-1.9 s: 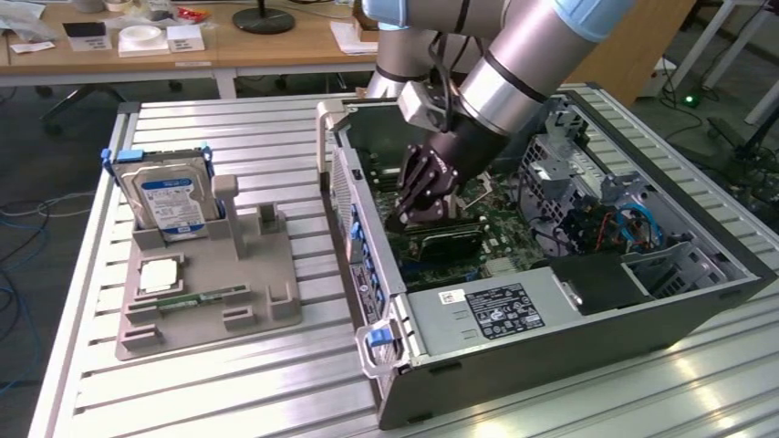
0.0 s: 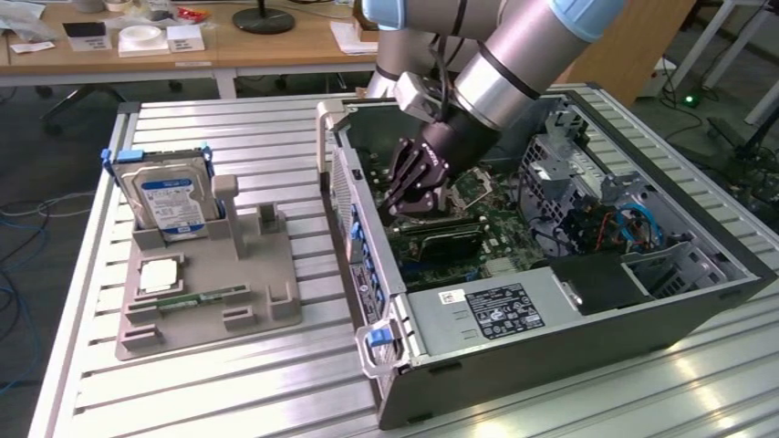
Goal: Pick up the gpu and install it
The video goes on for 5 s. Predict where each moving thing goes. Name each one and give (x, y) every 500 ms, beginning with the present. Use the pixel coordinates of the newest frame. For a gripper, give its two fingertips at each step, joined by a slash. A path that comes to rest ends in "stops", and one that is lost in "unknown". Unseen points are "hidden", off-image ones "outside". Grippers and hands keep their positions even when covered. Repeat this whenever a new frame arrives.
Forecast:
gripper: (381, 222)/(381, 222) (382, 223)/(382, 223) (383, 224)/(383, 224) (385, 226)/(385, 226) (384, 226)/(384, 226) (380, 226)/(380, 226) (380, 228)/(380, 229) (383, 228)/(383, 228) (389, 226)/(389, 227) (397, 228)/(397, 228) (406, 229)/(406, 229)

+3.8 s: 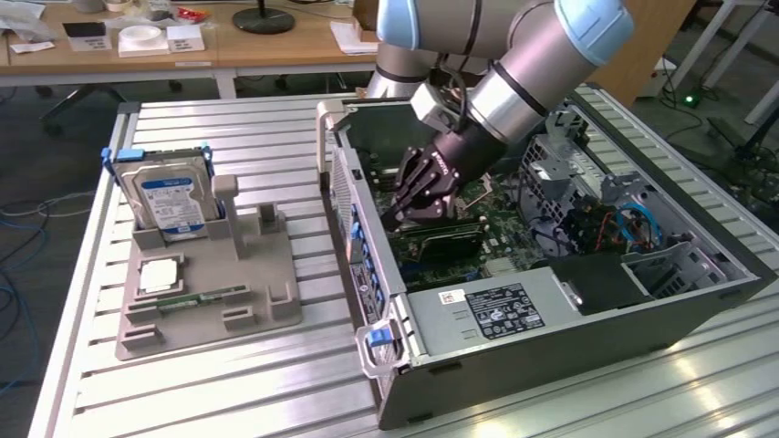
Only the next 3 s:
gripper: (387, 227)/(387, 227) (393, 228)/(393, 228) (402, 229)/(402, 229) (411, 229)/(411, 229) (421, 229)/(421, 229) (430, 228)/(430, 228) (438, 227)/(438, 227)

